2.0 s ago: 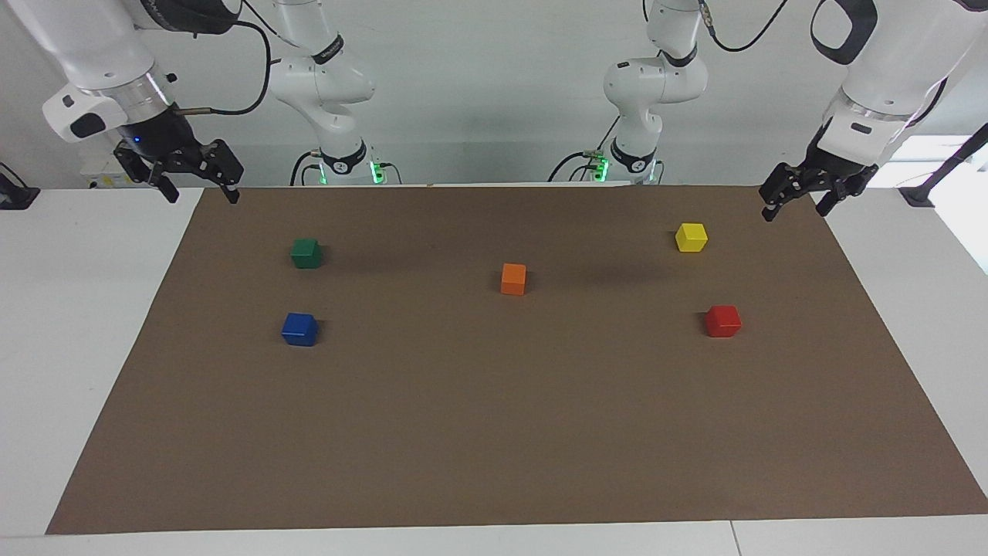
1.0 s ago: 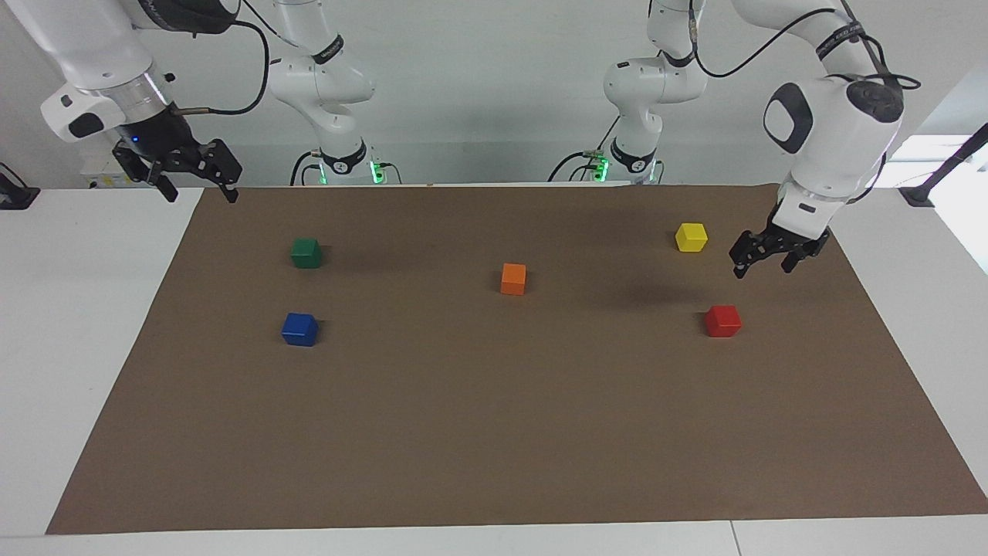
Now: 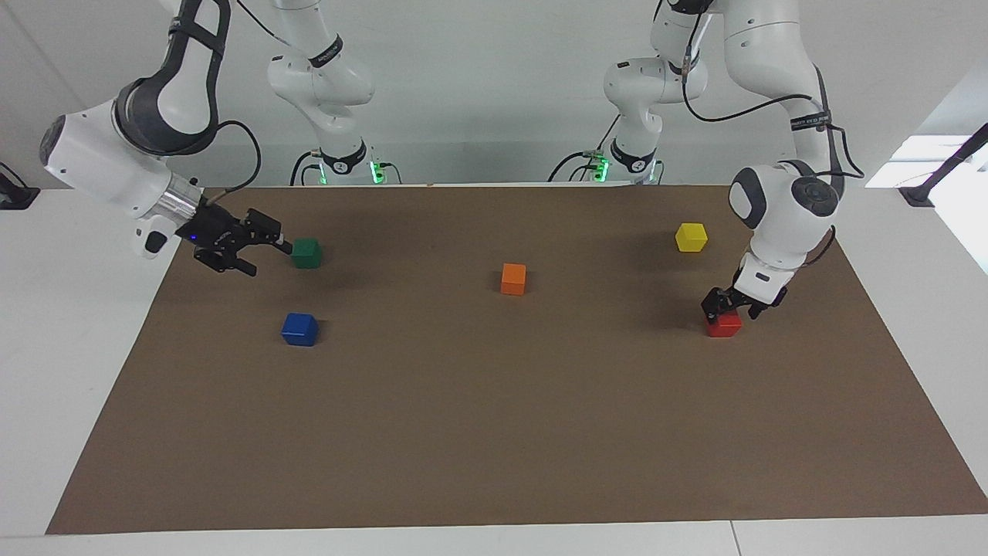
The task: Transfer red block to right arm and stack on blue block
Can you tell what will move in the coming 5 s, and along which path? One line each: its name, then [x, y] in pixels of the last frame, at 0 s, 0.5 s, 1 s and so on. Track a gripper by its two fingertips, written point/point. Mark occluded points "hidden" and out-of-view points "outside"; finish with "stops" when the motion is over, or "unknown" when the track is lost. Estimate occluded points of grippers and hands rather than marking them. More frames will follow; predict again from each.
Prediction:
red block: [722, 321] [729, 314] [681, 245] [594, 188] [526, 181] [502, 183] [497, 184] [498, 185] [499, 185] [505, 195] [495, 220]
robot's left gripper: [711, 323]/[751, 318] [714, 325]/[735, 321] [689, 266]/[698, 250] [576, 189]/[576, 167] [524, 199]/[520, 178] [503, 196]/[500, 176] [499, 199]/[495, 180] [499, 198]/[495, 179] [500, 197]/[496, 179] [537, 201]/[528, 170] [677, 221]/[673, 200]
robot's right gripper: [255, 271]/[289, 251] [310, 276]/[334, 251] [376, 265]/[388, 236] [440, 235]/[432, 201] [485, 210]/[464, 176] [501, 204]/[471, 176] [511, 197]/[480, 170] [517, 195]/[489, 168] [518, 187]/[499, 170] [522, 195]/[504, 177] [510, 226]/[504, 203]

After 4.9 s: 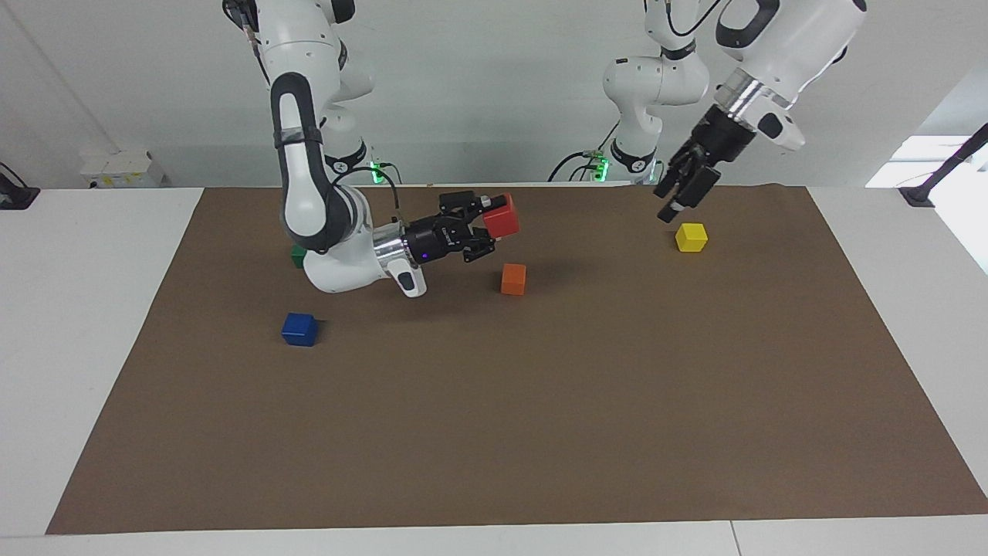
red block: [500, 218] [453, 244] [366, 272] [311, 300] [288, 319] stops
robot's left gripper: [663, 218]/[658, 196] [739, 217]/[763, 198] [775, 192]/[821, 177] [763, 188]/[809, 174] [763, 190]/[812, 180] [768, 196]/[819, 188] [767, 196]/[818, 188] stops
robot's right gripper: [514, 223]/[507, 201] [456, 253]/[465, 230] [361, 281]/[384, 264] [287, 300]/[317, 295] [278, 324]/[306, 323] [277, 319]/[303, 319] [278, 321]/[305, 320] [277, 320]/[306, 321] [267, 318]/[312, 318] [237, 304]/[289, 301] [210, 239]/[267, 236]

